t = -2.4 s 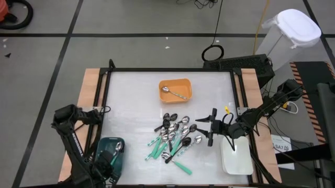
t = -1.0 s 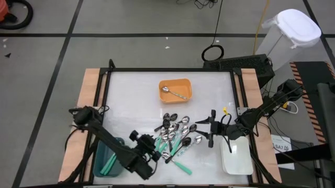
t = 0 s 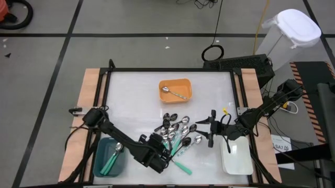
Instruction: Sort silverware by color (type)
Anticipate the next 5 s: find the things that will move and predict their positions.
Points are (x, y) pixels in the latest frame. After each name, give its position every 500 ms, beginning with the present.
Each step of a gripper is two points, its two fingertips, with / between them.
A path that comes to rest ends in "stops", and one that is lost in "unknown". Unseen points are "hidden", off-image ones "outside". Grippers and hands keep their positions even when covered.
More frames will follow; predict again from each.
robot's left gripper: (159, 140)/(163, 143) (157, 140)/(162, 143) (156, 143)/(161, 146) (155, 143)/(159, 146) (156, 143)/(158, 145) (156, 142)/(159, 144) (159, 141)/(162, 143) (161, 142)/(162, 143) (161, 143)/(162, 144) (165, 144)/(166, 145) (169, 143)/(170, 144)

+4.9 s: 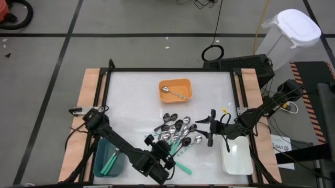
green-handled spoon: (165, 143) (166, 143) (178, 141) (189, 140) (194, 144) (197, 148) (196, 145) (193, 135) (192, 130) stops
robot's left gripper: (169, 143)/(170, 144) (170, 141)/(171, 142) (174, 139)/(175, 140) (183, 143)/(184, 145) (193, 148)/(194, 150) (194, 148)/(195, 150) (192, 147)/(195, 153) (182, 142)/(187, 149) (178, 134)/(183, 141) (179, 130)/(184, 136) (180, 131)/(184, 137)
robot's right gripper: (194, 129)/(195, 122) (194, 137)/(194, 130) (198, 146)/(196, 138) (199, 150)/(196, 142) (200, 150)/(197, 142) (202, 150)/(201, 147) (198, 145)/(198, 144) (194, 130)/(194, 130) (193, 127)/(193, 127) (193, 129)/(193, 129) (193, 132)/(193, 131)

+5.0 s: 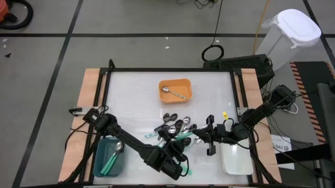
green-handled spoon: (191, 133) (191, 142) (194, 150) (198, 158) (199, 160) (199, 162) (195, 159) (180, 159) (172, 154) (166, 148) (149, 134)
robot's left gripper: (180, 131)/(184, 137) (183, 140)/(186, 145) (186, 152)/(188, 158) (189, 155)/(189, 162) (188, 163)/(188, 170) (189, 166)/(188, 169) (184, 162)/(185, 165) (169, 161)/(170, 164) (156, 157)/(157, 160) (158, 146)/(159, 150) (138, 134)/(139, 137)
robot's right gripper: (193, 132)/(193, 131) (192, 143)/(192, 142) (197, 159)/(197, 159) (198, 162)/(198, 162) (199, 164)/(199, 164) (200, 164)/(200, 164) (196, 160)/(195, 159) (188, 144)/(187, 138) (192, 141)/(191, 135) (194, 139)/(193, 133) (195, 141)/(194, 136)

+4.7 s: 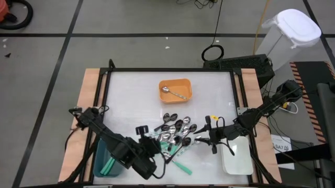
green-handled spoon: (164, 145) (139, 138) (115, 146) (114, 151) (115, 154) (114, 156) stops
robot's left gripper: (155, 142)/(156, 145) (127, 139)/(129, 141) (112, 156)/(114, 158) (109, 165)/(111, 166) (107, 167)/(110, 169) (102, 170)/(105, 172) (104, 173)/(107, 174) (102, 167)/(108, 170) (126, 149)/(131, 154) (148, 138)/(152, 143) (160, 135)/(164, 140)
robot's right gripper: (194, 139)/(193, 134) (195, 141)/(194, 136) (195, 141)/(194, 136) (195, 141)/(194, 136) (195, 141)/(194, 136) (195, 141)/(194, 136) (195, 141)/(194, 136) (195, 141)/(194, 136) (194, 140)/(193, 134) (196, 144)/(194, 139) (194, 149)/(192, 143)

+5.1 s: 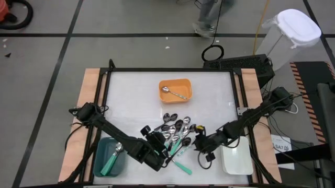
spoon with patterned teal handle: (191, 146) (191, 146) (191, 146) (192, 145) (191, 143) (191, 144) (191, 144) (191, 145) (191, 144) (191, 139) (191, 127)
robot's left gripper: (161, 135)/(165, 140) (162, 136)/(166, 142) (163, 136)/(167, 141) (169, 138)/(173, 143) (177, 145)/(180, 151) (183, 147)/(186, 152) (182, 148)/(186, 154) (184, 150)/(184, 152) (184, 150)/(184, 152) (180, 148)/(181, 149) (184, 136)/(185, 138)
robot's right gripper: (194, 150)/(192, 145) (191, 149)/(189, 145) (191, 147)/(191, 146) (194, 143)/(194, 143) (194, 140)/(194, 139) (194, 143)/(193, 143) (193, 143)/(193, 142) (193, 142)/(193, 142) (195, 143)/(194, 140) (201, 144)/(201, 139) (199, 143)/(201, 138)

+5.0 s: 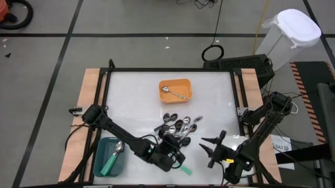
spoon with patterned teal handle: (191, 127) (181, 120) (180, 119) (180, 119) (180, 118) (181, 118) (181, 118) (186, 105) (182, 88) stops
robot's left gripper: (184, 136)/(185, 138) (177, 128)/(178, 129) (176, 128)/(178, 129) (176, 127)/(178, 128) (175, 123)/(176, 124) (175, 121)/(176, 121) (176, 117)/(180, 120) (173, 120)/(178, 125) (163, 119)/(168, 124) (182, 127)/(183, 132) (175, 124)/(175, 127)
robot's right gripper: (199, 143)/(201, 138) (197, 135)/(200, 131) (195, 130)/(196, 126) (191, 126)/(192, 120) (180, 125)/(181, 117) (177, 119)/(178, 115) (177, 115)/(177, 115) (183, 103)/(183, 102) (179, 90)/(179, 89) (177, 88)/(177, 87) (180, 89)/(180, 88)

